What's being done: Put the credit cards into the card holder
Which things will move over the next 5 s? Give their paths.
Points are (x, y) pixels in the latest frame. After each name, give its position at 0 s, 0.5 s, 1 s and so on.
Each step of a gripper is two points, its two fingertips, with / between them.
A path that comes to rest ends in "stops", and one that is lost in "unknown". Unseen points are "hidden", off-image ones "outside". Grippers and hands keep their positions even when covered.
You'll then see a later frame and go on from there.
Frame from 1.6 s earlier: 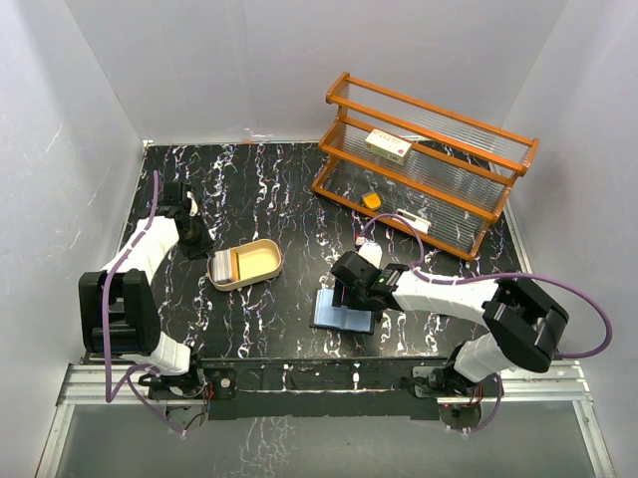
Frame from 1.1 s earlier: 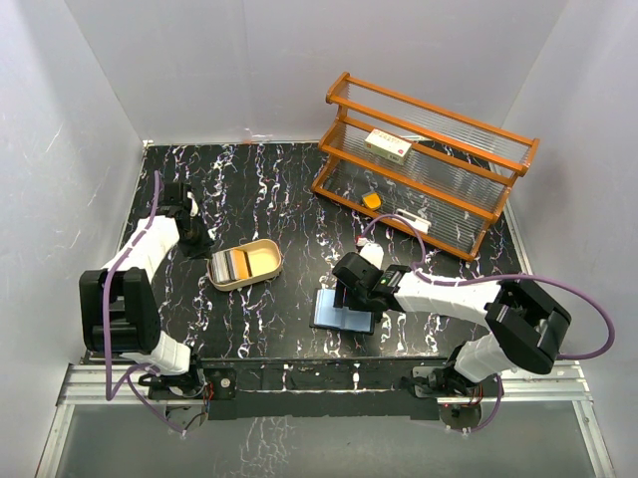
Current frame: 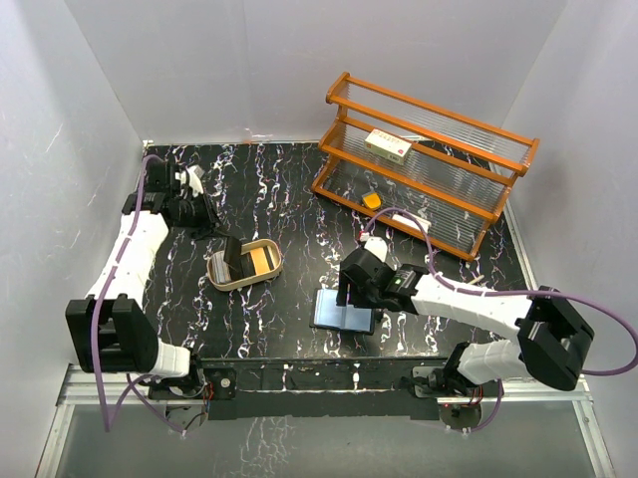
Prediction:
black credit card: (232, 252) (280, 274) (321, 295) (325, 303) (328, 311) (326, 311) stops
robot's left gripper: (228, 234)/(229, 234) (285, 258)/(286, 258) (323, 276)/(324, 275) (325, 293)/(326, 293) (323, 294)/(324, 294) (327, 292)/(329, 292) (327, 292)/(328, 292) (312, 282)/(327, 280) (294, 295)/(311, 294) (301, 305)/(317, 303) (302, 311)/(315, 310)
robot's right gripper: (339, 298)/(362, 300) (346, 298)/(364, 299) (365, 304)/(379, 306) (357, 302)/(367, 303) (358, 302)/(367, 304) (360, 307)/(369, 309) (360, 310)/(370, 313) (355, 305)/(366, 308) (336, 305)/(344, 308) (334, 310)/(341, 313) (334, 310)/(341, 312)

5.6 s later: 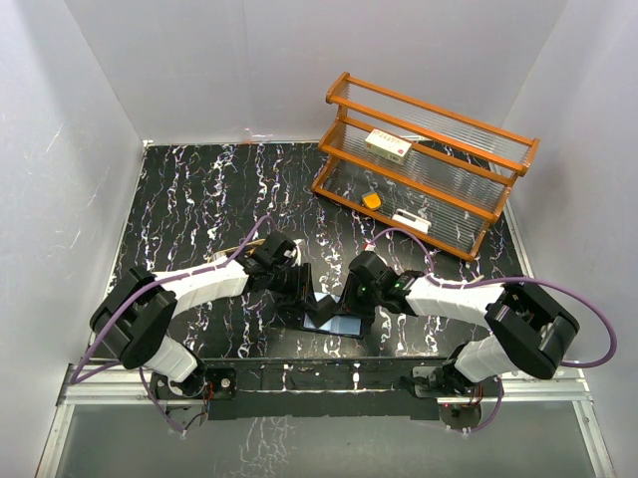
robot's left gripper: (305, 309)/(317, 308) (314, 310)/(315, 309) (316, 311)/(320, 310) (315, 312)/(321, 310) (313, 313)/(321, 311) (322, 315)/(323, 315) (320, 316)/(321, 316) (319, 316)/(320, 316) (319, 314)/(320, 314) (321, 307)/(322, 307) (322, 309)/(323, 309)
robot's right gripper: (335, 310)/(341, 312) (335, 310)/(341, 312) (337, 309)/(343, 312) (337, 309)/(343, 312) (337, 310)/(343, 312) (337, 310)/(344, 312) (348, 302)/(359, 305) (360, 310)/(371, 313) (360, 314)/(366, 315) stops

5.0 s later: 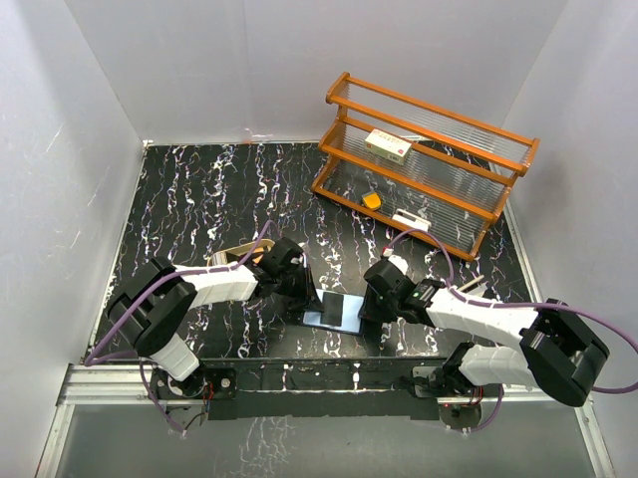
robot's left gripper: (322, 310)/(323, 309) (320, 308)/(321, 308) (316, 309)/(317, 309) (319, 309)/(320, 309) (321, 308)/(322, 307) (326, 309)/(327, 308) (330, 310)/(331, 310) (320, 304)/(332, 302) (274, 263)/(300, 259) (225, 259)/(251, 256) (206, 260)/(234, 256)
robot's right gripper: (359, 314)/(366, 315) (358, 313)/(364, 314) (358, 313)/(364, 314) (357, 313)/(364, 314) (357, 313)/(364, 314) (357, 313)/(364, 315) (352, 311)/(358, 313) (354, 306)/(367, 310) (348, 281)/(380, 287) (345, 284)/(378, 287) (343, 283)/(375, 285)

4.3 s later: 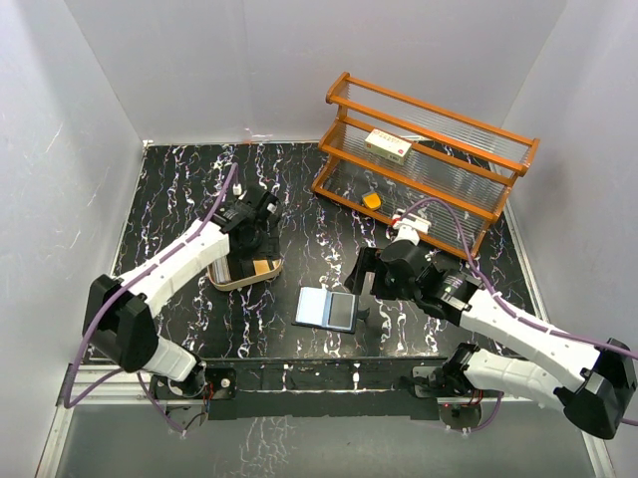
robot's left gripper: (244, 259)/(271, 257) (210, 257)/(237, 253) (203, 266)/(234, 263) (206, 269)/(230, 267) (205, 264)/(226, 262) (207, 262)/(228, 259) (203, 264)/(232, 257) (208, 270)/(224, 267) (201, 262)/(222, 259) (200, 259)/(216, 257) (197, 258)/(217, 255)

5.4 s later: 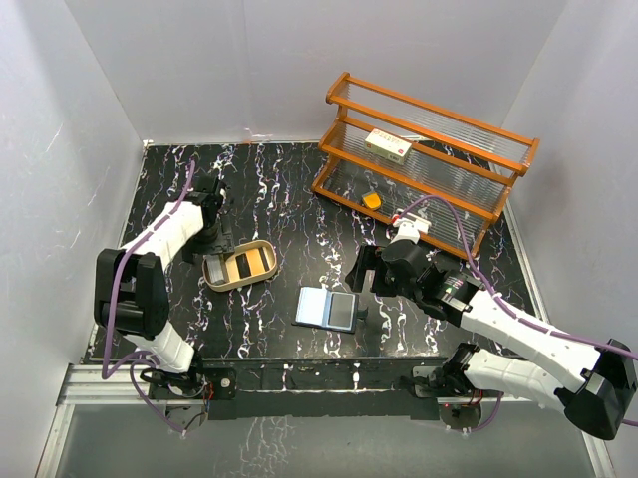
beige oval tray: (240, 266) (237, 266) (233, 266) (233, 266) (233, 266) (247, 262) (262, 258) (267, 256) stops
gold card with black stripe: (258, 261) (255, 261) (251, 261) (251, 261) (251, 261) (264, 259) (280, 257) (285, 256) stops
gold card with black stripe: (235, 268) (232, 268) (228, 269) (228, 269) (228, 269) (241, 264) (257, 259) (262, 257) stops
robot's left gripper: (195, 264)/(222, 259) (198, 264)/(214, 262) (199, 261)/(210, 260) (193, 259)/(212, 256) (180, 268)/(208, 256) (197, 274)/(218, 265) (227, 259)/(243, 257) (235, 250)/(255, 250) (228, 243)/(250, 243) (228, 245)/(253, 245) (229, 250)/(252, 250)

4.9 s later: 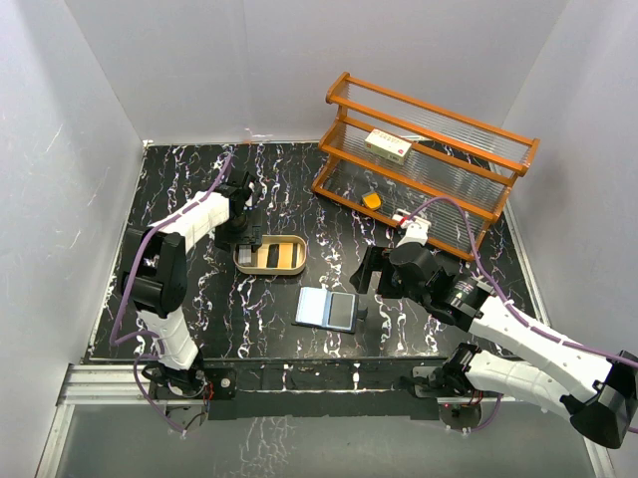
beige oval tray: (270, 255) (268, 254) (265, 254) (263, 253) (260, 252) stops
robot's left gripper: (229, 250)/(252, 250) (228, 246)/(248, 246) (229, 245)/(246, 246) (227, 244)/(243, 245) (227, 241)/(240, 242) (229, 241)/(239, 241) (226, 239)/(238, 239) (225, 238)/(237, 239) (223, 238)/(240, 239) (219, 242)/(241, 243) (218, 243)/(238, 244)

